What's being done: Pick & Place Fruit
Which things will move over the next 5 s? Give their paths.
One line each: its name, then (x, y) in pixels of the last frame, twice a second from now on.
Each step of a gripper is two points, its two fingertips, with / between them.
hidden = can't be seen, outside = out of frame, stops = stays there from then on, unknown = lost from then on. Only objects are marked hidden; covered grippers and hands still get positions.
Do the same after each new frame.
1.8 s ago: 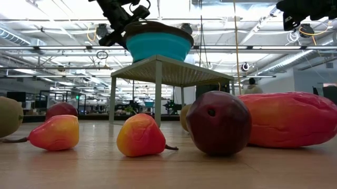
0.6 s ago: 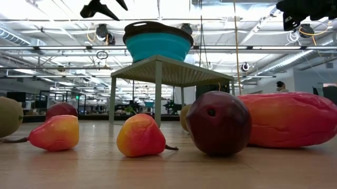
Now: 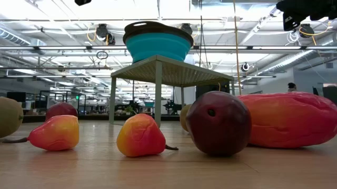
robot's left gripper: outside outside (121, 0)/outside (109, 13)/(109, 13) (90, 17)/(90, 16) (74, 21)/(74, 21) (63, 20)/(62, 19) (59, 22)/(58, 21) (56, 14)/(56, 14) (61, 20)/(61, 19) (67, 32)/(67, 32)
robot's right gripper: (277, 7)/(277, 7) (277, 7)/(277, 7) (278, 7)/(278, 7) (275, 1)/(275, 1) (256, 3)/(256, 3) outside outside outside outside outside outside

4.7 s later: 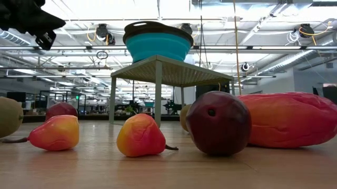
robot's left gripper: (65, 23)/(65, 23) (68, 31)/(68, 30) (63, 29)/(63, 29) (65, 34)/(65, 34) (65, 35)/(64, 35) (65, 34)/(64, 34) (65, 36)/(64, 35) stops
robot's right gripper: outside outside outside outside outside (280, 14)/(280, 14) outside (279, 6)/(275, 25) outside/(280, 33) outside/(284, 32) outside/(269, 49)

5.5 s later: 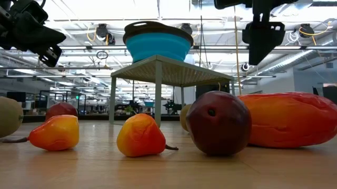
large red-orange mango: (284, 120) (284, 120) (284, 120) (284, 120) (284, 120) (284, 120) (284, 120) (279, 119) (273, 98) (269, 45) (267, 3)
robot's right gripper: (255, 20)/(253, 65) (272, 53)/(257, 89) (275, 58)/(257, 92) (273, 94)/(255, 115) (274, 124)/(255, 131) (273, 123)/(255, 131) (271, 123)/(253, 131) (268, 125)/(252, 131) (273, 135)/(263, 138) (281, 64)/(271, 89) outside/(260, 26)

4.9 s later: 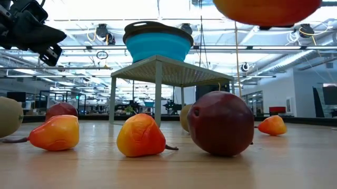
robot's left gripper: (65, 36)/(64, 35) (65, 35)/(64, 34) (65, 36)/(64, 34) (65, 35)/(64, 34) (68, 36)/(67, 34) (73, 39)/(73, 38) stops
robot's right gripper: outside/(264, 29) (263, 0)/(262, 30) outside outside outside outside outside outside outside outside outside

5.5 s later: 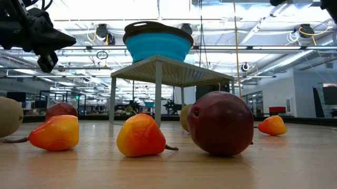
large red-orange mango: hidden hidden (269, 4) (263, 34) (279, 51) (267, 55) (245, 40) (230, 25) (220, 16) (210, 4) (196, 0)
robot's right gripper: outside outside outside (256, 28)/(247, 50) (277, 59)/(268, 68) (262, 66)/(261, 67) (239, 47)/(242, 45) (218, 27)/(222, 22) (216, 25)/(221, 19) (204, 12)/(209, 10) (188, 3)/(193, 1)

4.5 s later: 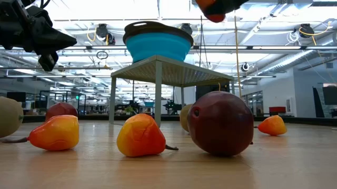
large red-orange mango: (210, 4) (196, 0) (181, 0) (175, 0) (169, 2) (163, 12) (159, 26) (157, 35) hidden hidden hidden
robot's right gripper: (204, 12)/(209, 10) (188, 3)/(193, 1) outside outside/(171, 0) (161, 1)/(165, 11) (160, 7)/(163, 18) (155, 33)/(159, 41) (153, 37)/(158, 46) (152, 44)/(156, 52) (151, 41)/(156, 52) (151, 40)/(156, 52)

